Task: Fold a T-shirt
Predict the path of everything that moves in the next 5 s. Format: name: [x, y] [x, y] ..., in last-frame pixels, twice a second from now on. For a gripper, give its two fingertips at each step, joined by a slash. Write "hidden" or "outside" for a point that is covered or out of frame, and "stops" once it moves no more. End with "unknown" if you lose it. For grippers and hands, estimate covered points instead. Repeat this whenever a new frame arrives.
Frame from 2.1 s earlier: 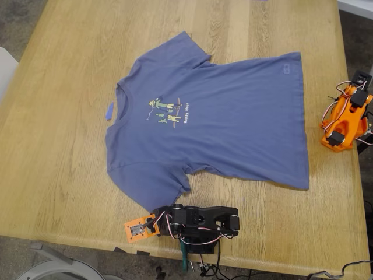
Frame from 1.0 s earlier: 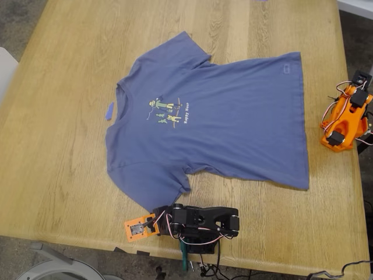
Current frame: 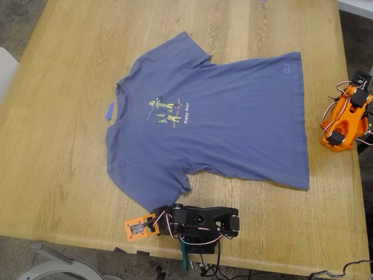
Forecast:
left gripper: [149, 225]/[149, 220] [154, 230]/[153, 225] [139, 218]/[142, 213] [125, 207]/[132, 203] [118, 211]/[133, 196] [118, 213]/[133, 194] [114, 209]/[129, 188] [113, 196]/[125, 173] [115, 180]/[127, 157] [111, 163]/[125, 142] [106, 152]/[122, 133]
right gripper: [339, 100]/[344, 98] [339, 100]/[344, 98] [338, 89]/[343, 87] [335, 77]/[342, 76] [319, 66]/[335, 66] [300, 77]/[319, 69] [295, 93]/[308, 79] [287, 106]/[293, 89] [269, 125]/[269, 105] [251, 130]/[249, 111] [242, 137]/[240, 117]

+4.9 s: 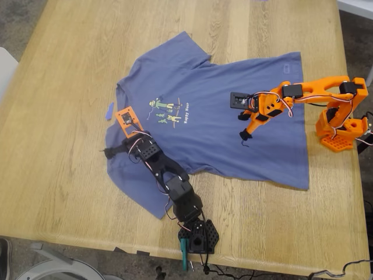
left gripper: [108, 153]/[124, 134] [99, 146]/[117, 128] [101, 143]/[118, 127] [103, 140]/[118, 126] [109, 135]/[118, 125] [112, 134]/[117, 127] [114, 134]/[118, 127] [114, 134]/[118, 127] [117, 134]/[121, 127] [124, 132]/[128, 125] [132, 129]/[136, 122]
right gripper: [243, 136]/[241, 117] [240, 139]/[236, 120] [236, 138]/[233, 120] [231, 137]/[230, 119] [228, 138]/[227, 121] [221, 141]/[220, 124] [218, 142]/[217, 125] [215, 143]/[214, 127] [213, 143]/[213, 127] [210, 144]/[211, 129] [208, 144]/[209, 132]

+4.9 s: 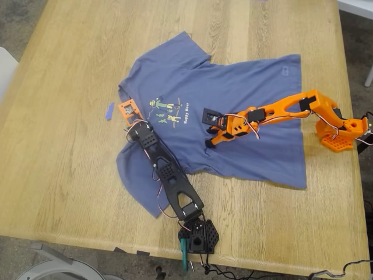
blue printed T-shirt: [208, 120] [210, 120] [213, 119] [217, 116] [220, 113] [224, 111] [229, 109] [234, 110] [239, 110] [242, 109] [244, 108]
left gripper: [130, 130]/[133, 124] [141, 122]/[145, 116] [156, 114]/[160, 109] [167, 108]/[173, 104] [180, 104]/[186, 101] [196, 101]/[202, 98] [216, 98]/[223, 97] [238, 99]/[245, 99] [261, 104]/[268, 106] [275, 116]/[282, 119] [280, 124]/[286, 128]
right gripper: [208, 144]/[209, 131] [207, 142]/[207, 135] [212, 136]/[212, 130] [218, 125]/[218, 120] [222, 113]/[222, 108] [226, 103]/[226, 99] [230, 96]/[230, 91] [234, 90]/[234, 86] [237, 87]/[237, 82] [240, 85]/[240, 80] [245, 83]/[246, 79]

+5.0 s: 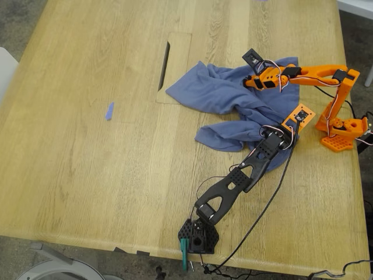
blue printed T-shirt: [244, 108] [244, 108] [245, 107] [245, 107] [244, 107] [244, 106] [241, 104] [234, 101] [226, 97] [226, 90] [232, 83]
left gripper: [280, 124]/[286, 128] [278, 126]/[292, 135] [277, 128]/[298, 141] [276, 128]/[294, 139] [276, 126]/[288, 135] [273, 123]/[281, 130] [266, 118]/[273, 123] [254, 106]/[262, 110] [241, 91]/[249, 94] [235, 79]/[244, 82] [230, 70]/[242, 75]
right gripper: [245, 83]/[246, 79] [246, 83]/[247, 78] [247, 82]/[248, 77] [247, 83]/[248, 78] [248, 84]/[248, 79] [247, 84]/[248, 79] [247, 83]/[248, 78] [248, 79]/[249, 73] [248, 72]/[250, 67] [250, 57]/[252, 51] [257, 40]/[259, 34]

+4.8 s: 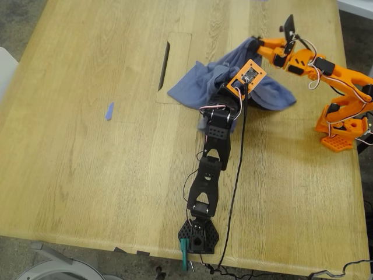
blue printed T-shirt: [228, 85] [238, 79] [249, 72] [257, 73] [262, 75] [271, 76] [282, 79] [294, 92] [294, 104] [289, 120] [284, 132]
left gripper: [232, 72]/[242, 76] [228, 68]/[240, 73] [225, 64]/[238, 69] [225, 65]/[240, 73] [229, 71]/[246, 81] [237, 76]/[254, 87] [247, 85]/[264, 99] [261, 106]/[276, 124] [262, 119]/[275, 139] [256, 132]/[269, 152] [252, 139]/[262, 159]
right gripper: [252, 46]/[254, 40] [264, 30]/[267, 24] [277, 13]/[280, 7] [285, 12]/[288, 5] [295, 13]/[298, 5] [309, 13]/[313, 5] [324, 15]/[328, 6] [335, 27]/[336, 17] [341, 42]/[339, 32] [337, 59]/[335, 48] [332, 72]/[328, 62]

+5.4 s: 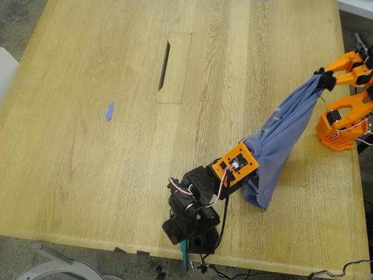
blue printed T-shirt: [277, 143] [270, 152] [259, 156] [253, 158] [247, 155] [243, 152] [237, 143] [226, 128] [219, 119] [215, 115] [214, 113]
left gripper: [246, 146]/[255, 163] [233, 153]/[242, 167] [217, 158]/[227, 167] [201, 155]/[212, 161] [187, 149]/[197, 152] [176, 143]/[185, 143] [166, 131]/[175, 130] [156, 119]/[164, 117] [150, 113]/[158, 110] [148, 109]/[156, 107] [147, 106]/[156, 104]
right gripper: [323, 83]/[319, 73] [307, 94]/[304, 86] [282, 99]/[281, 92] [270, 101]/[270, 94] [259, 97]/[260, 91] [248, 94]/[249, 89] [237, 87]/[239, 82] [225, 76]/[227, 71] [218, 68]/[220, 63] [215, 61]/[217, 57] [216, 58]/[218, 52]

